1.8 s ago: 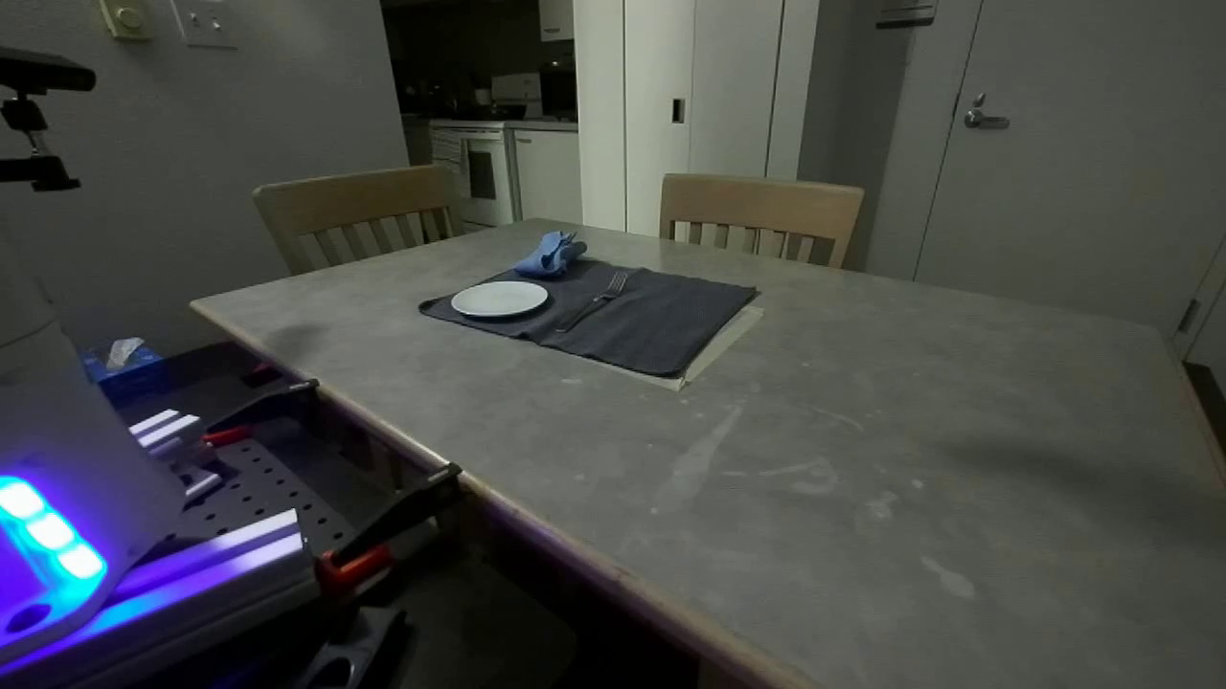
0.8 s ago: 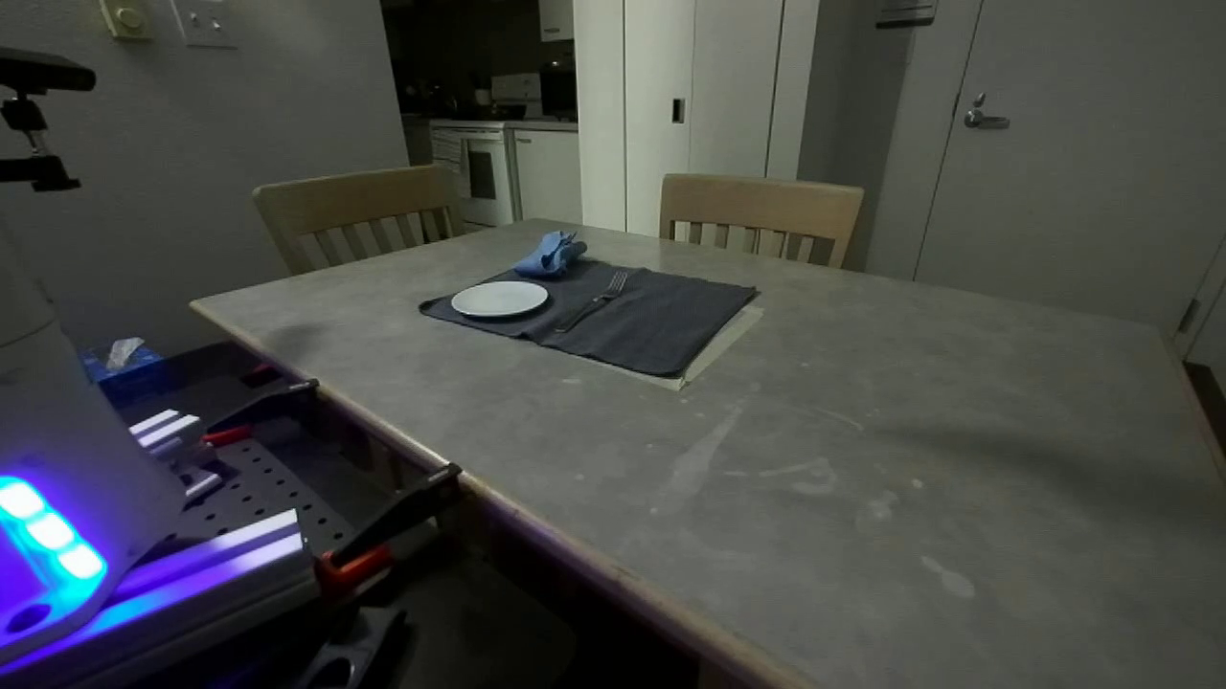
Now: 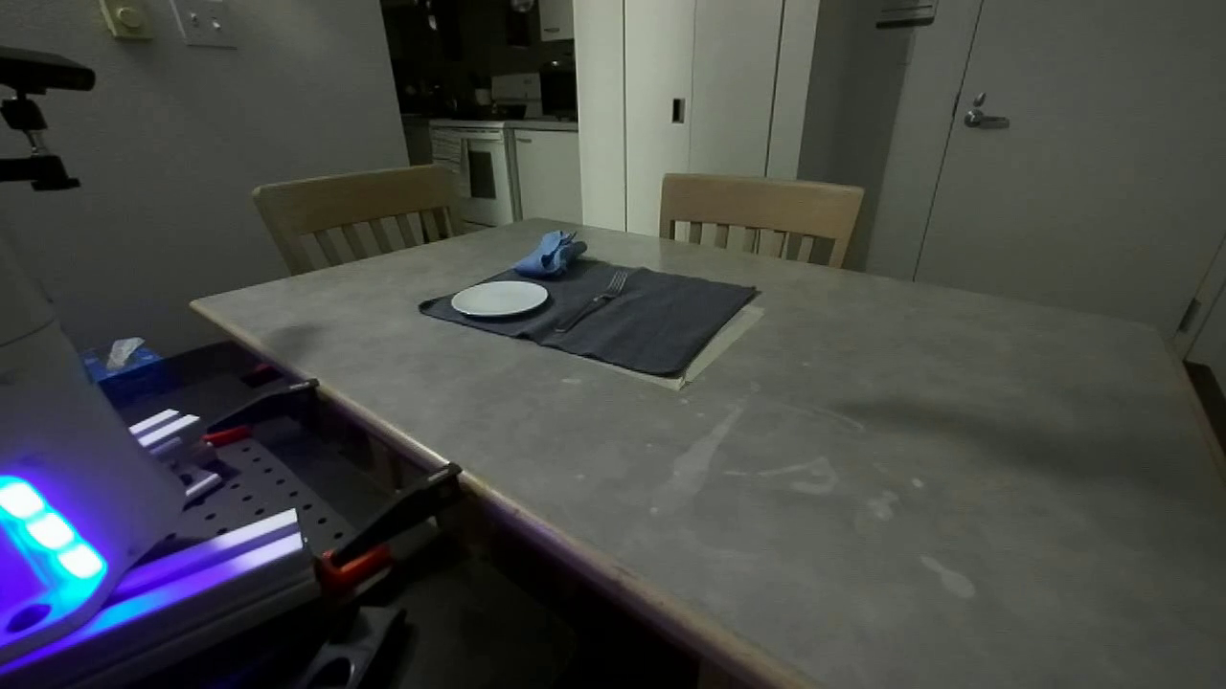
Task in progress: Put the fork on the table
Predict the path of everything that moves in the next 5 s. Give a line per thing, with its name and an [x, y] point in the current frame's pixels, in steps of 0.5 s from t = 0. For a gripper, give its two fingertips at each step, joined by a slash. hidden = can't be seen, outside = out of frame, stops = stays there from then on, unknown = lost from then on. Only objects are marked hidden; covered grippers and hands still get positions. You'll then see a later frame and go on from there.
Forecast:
gripper: [523, 44]/[460, 59] [550, 67]/[486, 78] [569, 98]/[506, 104] [575, 128]/[514, 122] [574, 126]/[513, 121] [576, 183]/[523, 176] [596, 214]/[547, 205] [601, 261]/[555, 249] [603, 272]/[557, 259] [592, 275]/[546, 267] [602, 279]/[557, 271]

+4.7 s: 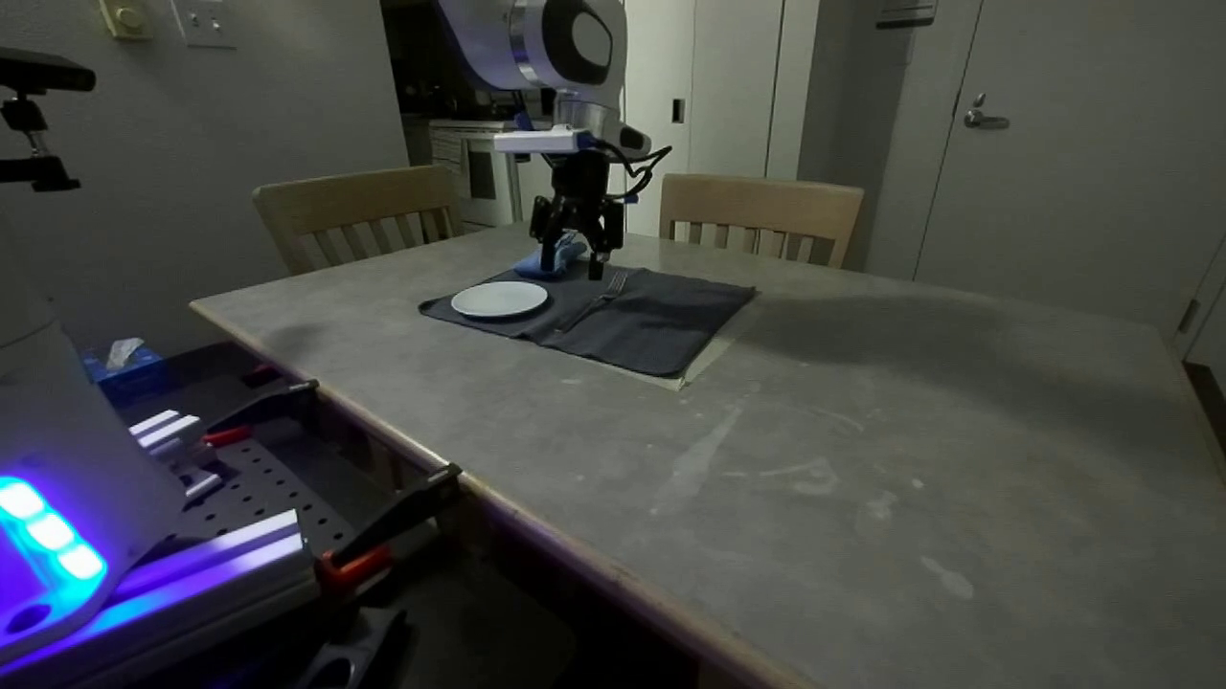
gripper: [594, 279]/[549, 271] [608, 279]/[563, 271] [606, 301]/[562, 292] [608, 303]/[565, 294] [604, 303]/[572, 296] [602, 303]/[576, 297] [602, 304]/[577, 299] [601, 308]/[577, 303] [597, 311]/[582, 308] stops

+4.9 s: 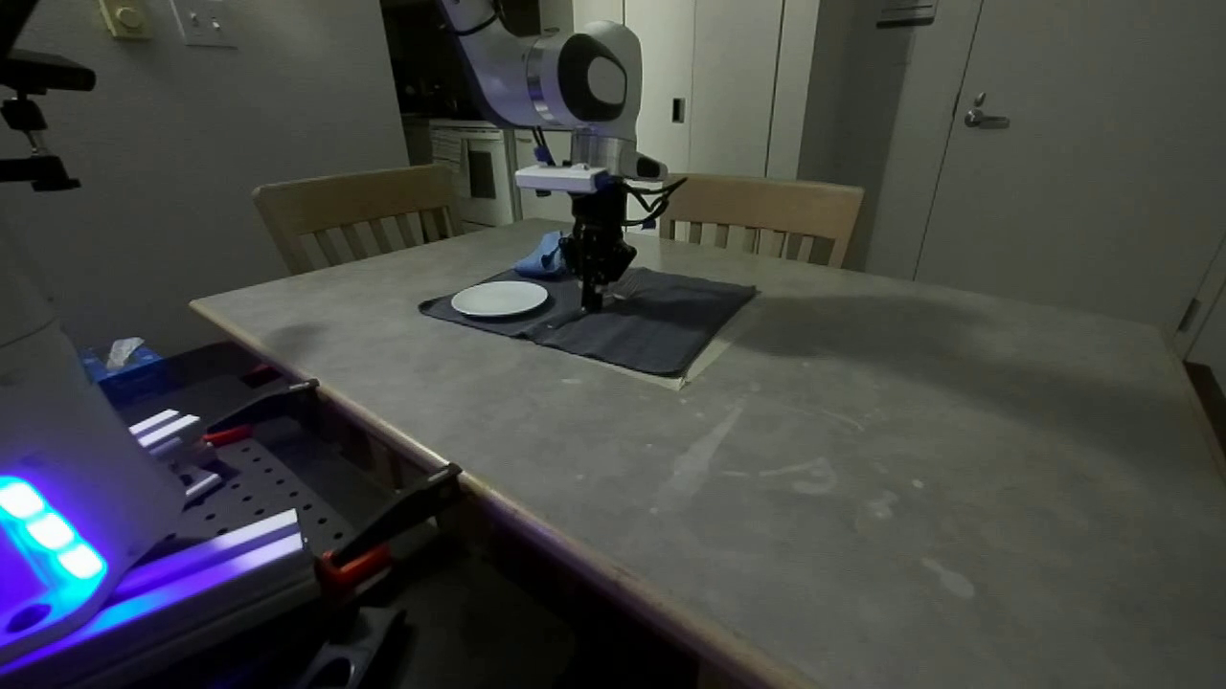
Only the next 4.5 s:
metal fork: [592, 308] [592, 308] [579, 307] [565, 306] [541, 308] [537, 297] [512, 291] [489, 289] [478, 296] [475, 300]
gripper: [594, 308]/[589, 307] [595, 307]/[590, 306] [588, 306]/[583, 305] [568, 307]/[563, 306] [545, 308]/[539, 307] [544, 299]/[538, 298] [520, 290]/[514, 289] [494, 293]/[488, 292] [478, 301]/[472, 300] [477, 304]/[470, 302]

